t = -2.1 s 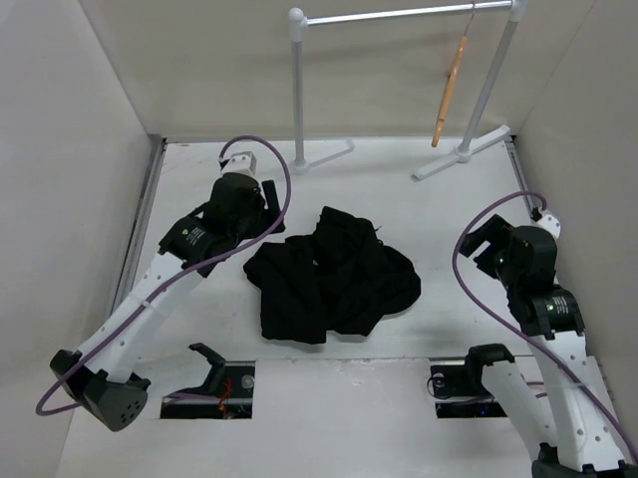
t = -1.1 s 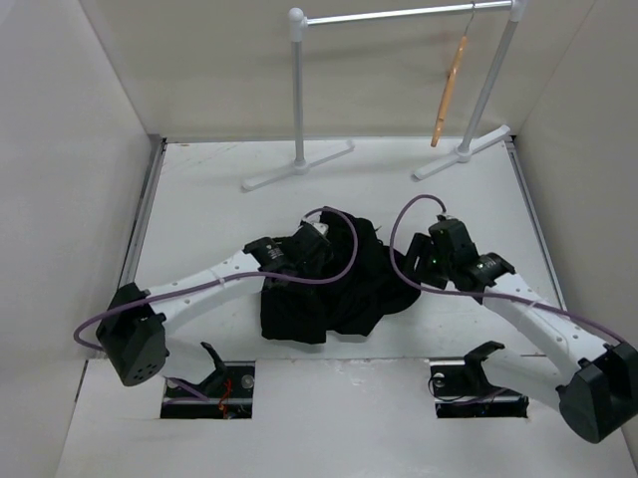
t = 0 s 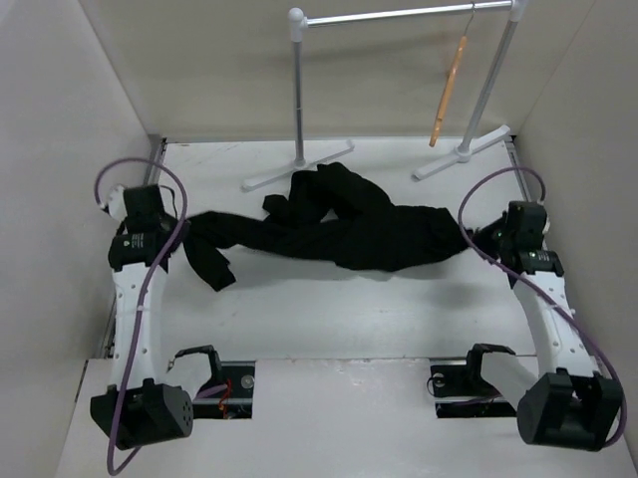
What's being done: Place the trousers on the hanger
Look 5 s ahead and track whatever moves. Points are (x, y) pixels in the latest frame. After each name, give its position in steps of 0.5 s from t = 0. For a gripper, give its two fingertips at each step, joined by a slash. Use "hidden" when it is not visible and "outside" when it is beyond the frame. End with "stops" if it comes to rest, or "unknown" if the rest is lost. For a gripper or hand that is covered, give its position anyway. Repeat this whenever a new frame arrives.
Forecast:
black trousers: (334, 227) (340, 254) (343, 255) (339, 249) (334, 249) (330, 249) (327, 247) (327, 249) (325, 243) (326, 236) (343, 243)
robot's left gripper: (180, 232)/(181, 230) (196, 259)/(216, 244) (265, 212)/(286, 195) (276, 193)/(277, 192) (186, 178)/(187, 175) (162, 180)/(162, 179) (141, 162)/(141, 161) (154, 184)/(154, 182) (135, 162)/(136, 160) (106, 169)/(106, 167) (147, 167)/(149, 163)
robot's right gripper: (468, 236)/(468, 236) (465, 252)/(480, 271) (434, 252)/(451, 263) (444, 257)/(465, 275) (441, 267)/(454, 281) (451, 271)/(452, 272) (458, 219)/(472, 234) (454, 220)/(457, 222) (491, 187)/(491, 187) (520, 208)/(520, 208) (518, 199)/(518, 201)

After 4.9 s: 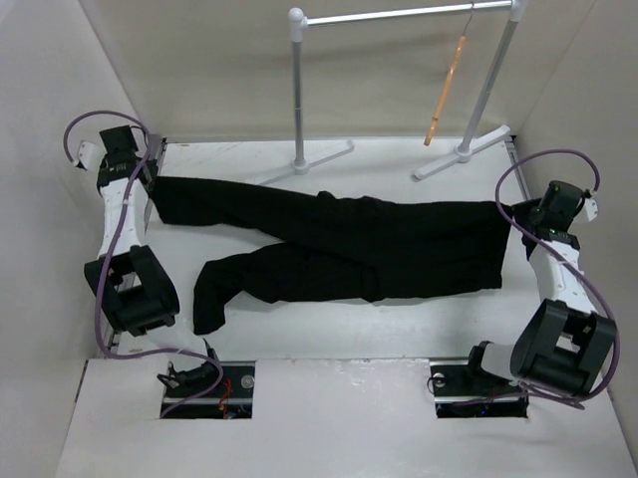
robot's left gripper: (149, 175)/(149, 174) (163, 177)/(166, 168) (182, 192)/(185, 181) (183, 203)/(185, 193) (193, 202)/(193, 201) (195, 132)/(195, 130) (162, 223)/(163, 215) (154, 199)/(156, 183) (180, 232)/(186, 213) (195, 301)/(203, 274) (210, 324)/(209, 301)
robot's right gripper: (518, 206)/(518, 206) (499, 193)/(505, 211) (453, 214)/(460, 224) (434, 230)/(442, 239) (426, 236)/(436, 245) (423, 231)/(435, 243) (425, 235)/(437, 248) (435, 239)/(438, 242) (436, 233)/(449, 247) (394, 261)/(410, 268) (387, 264)/(405, 271)

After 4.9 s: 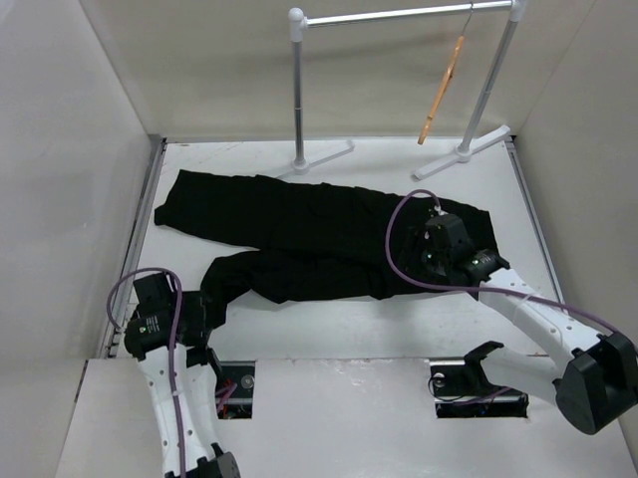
black trousers: (331, 239) (330, 239) (324, 237) (319, 244) (319, 244) (318, 244) (319, 245) (319, 245) (319, 245) (314, 238) (315, 240)
robot's left gripper: (209, 326)/(209, 302) (202, 292)/(202, 291) (151, 266)/(152, 263) (164, 280)/(169, 264) (260, 262)/(268, 255) (244, 301)/(251, 294) (221, 283)/(222, 281) (233, 309)/(248, 294) (234, 298)/(235, 297) (215, 243)/(217, 241) (216, 245)/(217, 243)
robot's right gripper: (388, 264)/(406, 271) (384, 265)/(401, 271) (387, 265)/(404, 272) (425, 265)/(425, 266) (467, 272)/(476, 287) (473, 281)/(473, 281) (491, 268)/(493, 272) (493, 286)/(500, 301) (502, 280)/(502, 280) (515, 263)/(515, 263) (502, 276)/(502, 276)

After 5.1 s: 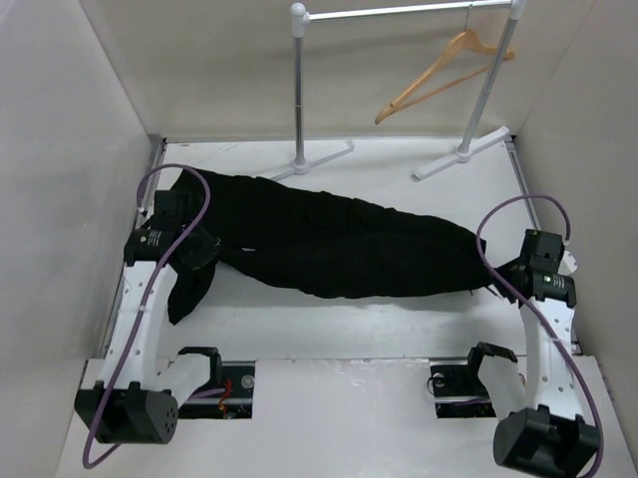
black trousers: (315, 241) (326, 256) (324, 256) (322, 253) (321, 250) (317, 248) (315, 247) (315, 247) (314, 245) (311, 236) (308, 227)
robot's left gripper: (215, 252)/(216, 251) (202, 319)/(216, 306) (225, 276)/(241, 264) (205, 286)/(218, 270) (195, 275)/(201, 266) (177, 239)/(184, 227) (144, 298)/(150, 276) (148, 305)/(152, 288) (155, 293)/(156, 291) (140, 277)/(140, 275) (104, 240)/(104, 238)
robot's right gripper: (495, 280)/(495, 280) (498, 271)/(513, 290) (480, 241)/(492, 254) (484, 223)/(484, 223) (469, 199)/(476, 213) (437, 232)/(450, 247) (422, 270)/(428, 274) (437, 280)/(451, 295) (462, 299)/(467, 309) (470, 290)/(470, 290) (476, 264)/(476, 264)

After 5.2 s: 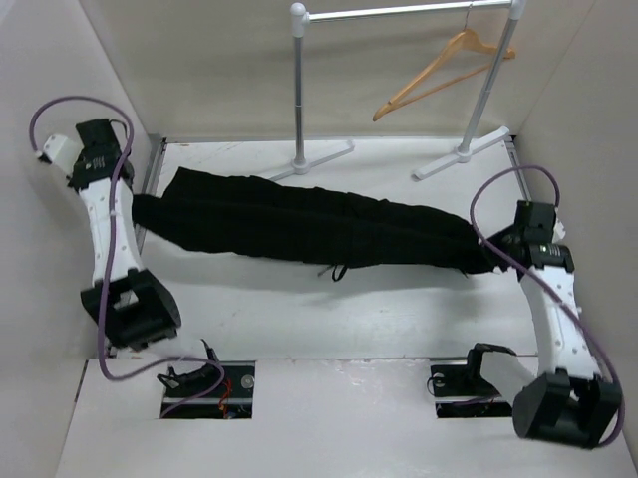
robot's left gripper: (108, 194)/(108, 193) (150, 166)/(151, 165) (154, 164)/(167, 150) (178, 206)/(186, 191) (195, 201)/(199, 191) (197, 190)/(198, 189) (167, 175)/(168, 174) (165, 189)/(165, 189) (172, 190)/(173, 189) (173, 183)/(174, 182) (169, 175)/(170, 174)
robot's right gripper: (484, 249)/(484, 249) (476, 196)/(476, 196) (471, 179)/(480, 190) (425, 223)/(430, 226) (416, 242)/(423, 247) (411, 247)/(419, 252) (417, 241)/(432, 252) (427, 231)/(441, 243) (380, 222)/(390, 228) (388, 231)/(388, 231) (391, 225)/(406, 229)

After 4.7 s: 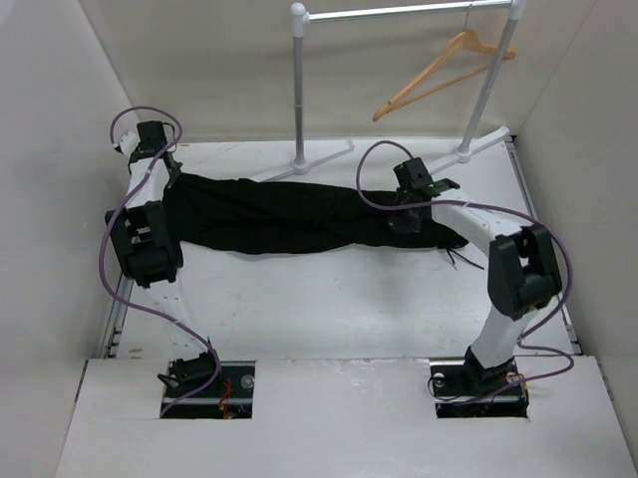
robot's left gripper: (171, 181)/(172, 180) (170, 176)/(170, 175) (171, 177)/(172, 176) (175, 177)/(176, 176) (180, 181)/(180, 180) (179, 181)/(180, 180) (164, 169)/(165, 168) (168, 192)/(180, 178) (160, 237)/(166, 220) (166, 215)/(169, 199) (174, 195)/(174, 193)
robot's right gripper: (394, 230)/(394, 230) (387, 238)/(404, 241) (398, 232)/(398, 232) (376, 226)/(393, 226) (338, 231)/(352, 228) (347, 224)/(347, 224) (363, 240)/(363, 240) (362, 253)/(377, 249) (357, 242)/(378, 241) (359, 258)/(380, 259) (364, 252)/(385, 255)

